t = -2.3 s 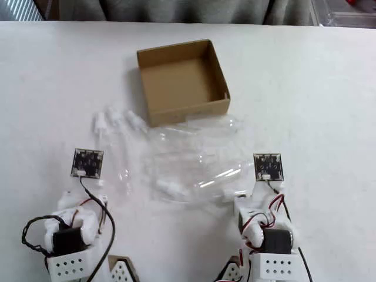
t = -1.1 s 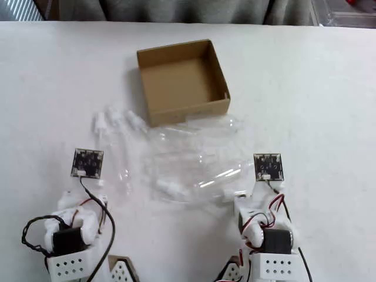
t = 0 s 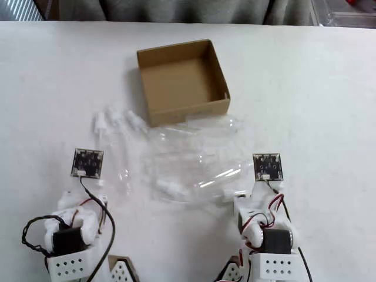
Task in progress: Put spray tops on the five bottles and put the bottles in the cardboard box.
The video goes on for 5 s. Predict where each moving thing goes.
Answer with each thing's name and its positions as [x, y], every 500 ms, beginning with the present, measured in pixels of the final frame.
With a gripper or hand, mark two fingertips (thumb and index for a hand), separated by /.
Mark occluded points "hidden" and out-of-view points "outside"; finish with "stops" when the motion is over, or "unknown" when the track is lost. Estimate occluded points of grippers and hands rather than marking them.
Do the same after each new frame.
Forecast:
left gripper: [87, 189]/[93, 190] [84, 176]/[90, 177] [84, 173]/[90, 174] stops
right gripper: [256, 199]/[262, 199] [257, 196]/[263, 196] [261, 187]/[268, 188] [266, 176]/[271, 177] [264, 165]/[271, 166] [260, 161]/[267, 162] [257, 147]/[265, 148] [255, 118]/[262, 118] [243, 92]/[250, 92] [232, 88]/[240, 88] [223, 88]/[233, 87]

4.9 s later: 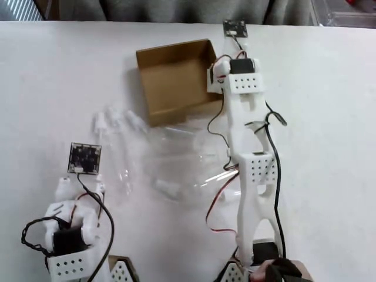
cardboard box: [182, 82] [180, 83] [185, 88] [185, 89] [186, 89] [186, 89] [175, 92] [174, 95] stops
clear plastic bottle: [214, 126] [214, 127] [216, 135] [216, 138] [216, 140] [216, 140] [214, 143] [213, 145] stops
white spray top: [141, 127] [140, 127] [138, 127] [137, 127] [137, 127] [137, 127] [127, 127] stops
right gripper: [223, 85]/[233, 85] [220, 99]/[236, 98] [222, 112]/[236, 111] [220, 102]/[236, 100] [218, 99]/[235, 96] [215, 106]/[231, 102] [214, 106]/[222, 103] [214, 107]/[221, 103] [220, 111]/[230, 106] [230, 118]/[246, 112] [230, 134]/[241, 121]
human hand: [253, 278]/[271, 263] outside outside outside [248, 281]/[265, 274] [237, 280]/[256, 267] [241, 280]/[253, 270] [242, 281]/[254, 274] outside outside outside

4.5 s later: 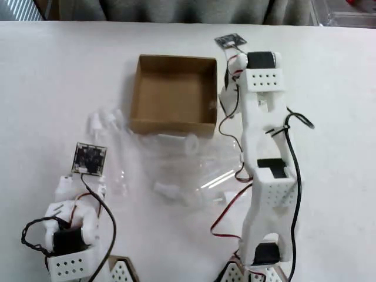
clear plastic bottle: [213, 147] [213, 147] [213, 147] [213, 147] [220, 145] [250, 151] [288, 162] [306, 162] [307, 152] [310, 148] [311, 145]
right gripper: [230, 118]/[246, 112] [230, 134]/[241, 121] [230, 150]/[235, 131] [229, 162]/[230, 139] [235, 158]/[236, 137] [268, 161]/[267, 140] [306, 170]/[304, 149] [320, 172]/[320, 151] [317, 166]/[321, 144] [319, 164]/[326, 141] [333, 165]/[344, 151]

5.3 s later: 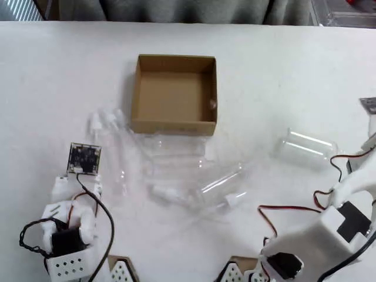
clear plastic bottle: [310, 147] [310, 147] [313, 137] [315, 135] [315, 138] [316, 140] [315, 141] [312, 141] stops
right gripper: [350, 172]/[363, 170] [343, 167]/[356, 170] [339, 144]/[351, 151] [333, 132]/[347, 143] [327, 130]/[343, 141] [321, 127]/[339, 139] [315, 130]/[333, 141] [298, 134]/[318, 142] [285, 166]/[305, 173] [268, 195]/[287, 194] [249, 197]/[268, 193]

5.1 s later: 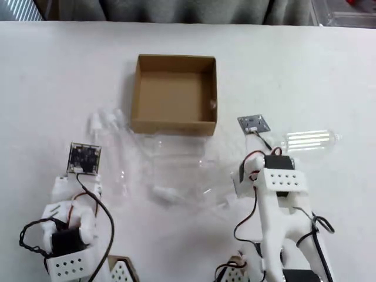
white spray top: [226, 204] [226, 204] [227, 204] [230, 230] [228, 234] [228, 234] [228, 234] [228, 233] [227, 232] [227, 231] [255, 214]
white spray top: [173, 196] [173, 197] [170, 206] [166, 216] stops
right gripper: [246, 196]/[264, 192] [238, 198]/[257, 193] [233, 202]/[252, 196] [226, 206]/[246, 199] [242, 224]/[250, 207] [230, 240]/[227, 220] [229, 242]/[226, 222] [227, 242]/[224, 224] [225, 242]/[223, 227] [223, 242]/[222, 229] [255, 221]/[255, 211]

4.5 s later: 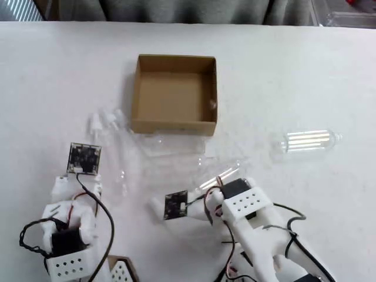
white spray top: [227, 231] [255, 214] [283, 197] [290, 198] [290, 202] [291, 202] [292, 203] [293, 202] stops
right gripper: [223, 242]/[222, 229] [255, 221]/[255, 211] [286, 200]/[288, 194] [294, 201]/[296, 195] [294, 204]/[299, 197] [299, 203]/[309, 202] [309, 200]/[320, 210] [302, 197]/[312, 207] [297, 195]/[307, 206] [296, 193]/[305, 205] [296, 191]/[305, 204]

